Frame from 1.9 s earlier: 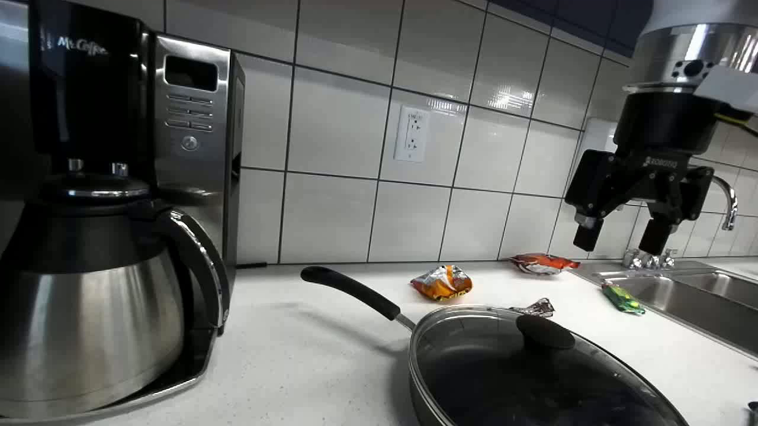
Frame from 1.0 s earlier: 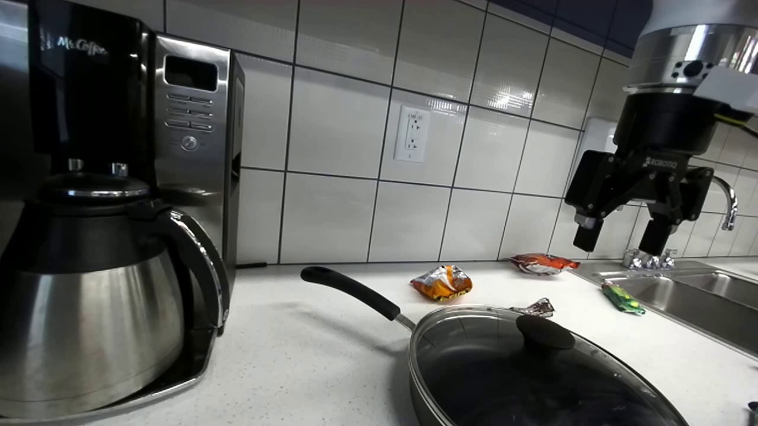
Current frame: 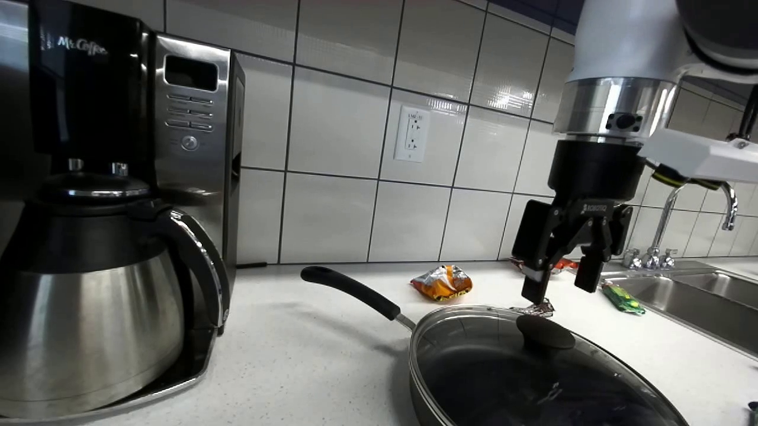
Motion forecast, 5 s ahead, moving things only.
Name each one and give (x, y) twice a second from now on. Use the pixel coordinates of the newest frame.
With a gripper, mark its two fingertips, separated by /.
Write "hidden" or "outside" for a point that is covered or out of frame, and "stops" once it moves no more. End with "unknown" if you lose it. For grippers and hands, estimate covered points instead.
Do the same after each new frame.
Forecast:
glass lid with black knob: (547, 374) (547, 374) (547, 374) (547, 374) (547, 374) (547, 374) (547, 374) (559, 365) (570, 356) (591, 342) (632, 343)
gripper: (581, 288)/(533, 299) (560, 305)/(516, 323) (558, 321)/(518, 343) (545, 321)/(506, 343) (541, 321)/(504, 344) (542, 320)/(507, 344) (546, 324)/(512, 348) (543, 332)/(520, 348) (556, 316)/(533, 329) (579, 282)/(555, 290) (625, 293)/(598, 298)

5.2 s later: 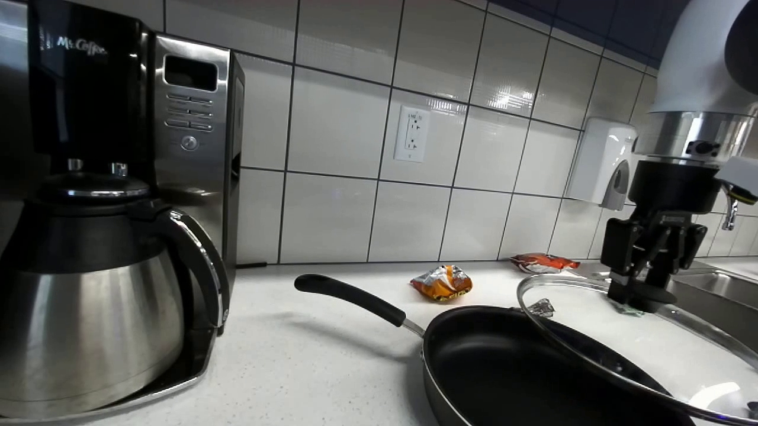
glass lid with black knob: (651, 348) (699, 338) (724, 334) (734, 331) (710, 327) (685, 329) (660, 342) (653, 344) (648, 345) stops
gripper: (649, 298)/(619, 301) (708, 300)/(670, 298) outside/(713, 300) outside/(712, 297) (727, 297)/(686, 292) (693, 302)/(656, 298) (669, 313)/(633, 310) (659, 316)/(624, 313) (653, 316)/(618, 313) (662, 307)/(613, 304) (656, 278)/(606, 274)

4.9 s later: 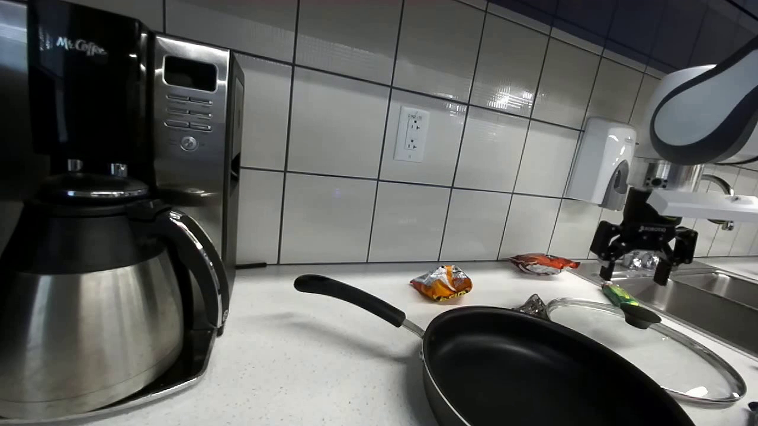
gripper: (657, 284)/(607, 280) (659, 263)/(608, 259) (660, 264)/(609, 260) (657, 270)/(603, 264) (619, 283)/(563, 270) (587, 297)/(535, 281) (570, 303)/(521, 285) (564, 316)/(518, 296) (557, 326)/(512, 305) (550, 320)/(507, 300) (543, 320)/(513, 306)

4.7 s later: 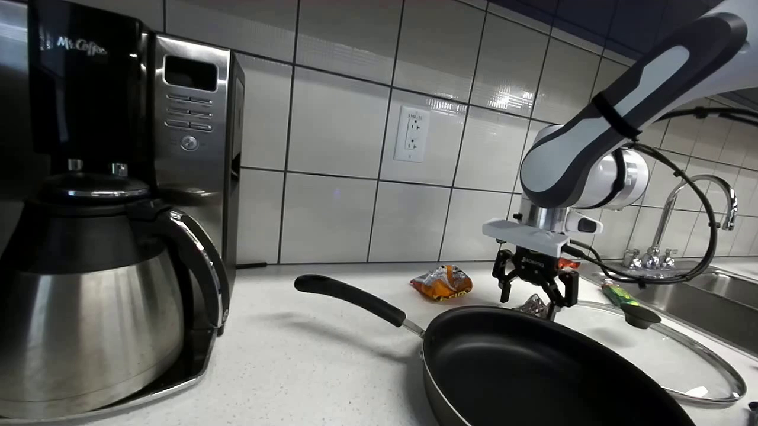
dark brown snack packet: (528, 309) (526, 310) (524, 308) (521, 288) (523, 268) (527, 266) (521, 295) (516, 325) (510, 352) (505, 373) (506, 373)
gripper: (548, 322)/(506, 302) (536, 318)/(518, 309) (530, 315)/(524, 313) (525, 295)/(519, 292) (524, 266)/(517, 265) (523, 272)/(515, 271) (511, 292)/(503, 291) (505, 322)/(497, 322) (498, 357)/(490, 357) (514, 331)/(476, 334) (546, 281)/(490, 282)

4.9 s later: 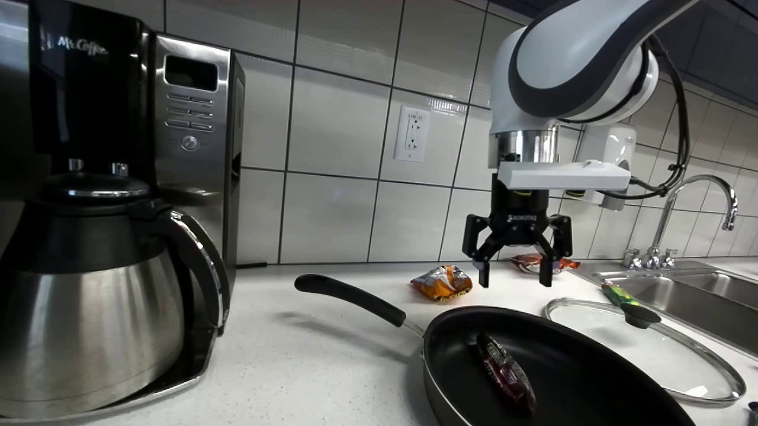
gripper: (541, 286)/(485, 287) (577, 269)/(523, 268) (607, 263)/(554, 260) (655, 270)/(600, 265) (693, 279)/(635, 272) (692, 278)/(634, 272) (692, 278)/(634, 272) (692, 275)/(635, 268) (705, 280)/(651, 270) (691, 282)/(641, 273) (669, 284)/(623, 275)

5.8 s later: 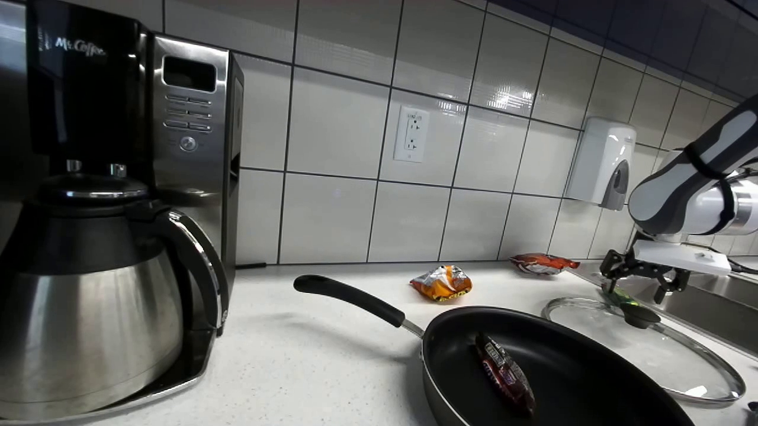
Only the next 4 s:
green snack bar: (622, 298) (622, 298) (622, 298) (627, 294) (632, 284) (640, 260) (635, 251) (602, 258) (569, 264)
gripper: (656, 302)/(612, 293) (654, 303)/(610, 294) (639, 300)/(612, 295) (634, 298)/(620, 295) (637, 283)/(623, 281) (647, 257)/(633, 255) (640, 250)/(626, 248) (603, 253)/(589, 252) (570, 262)/(557, 261)

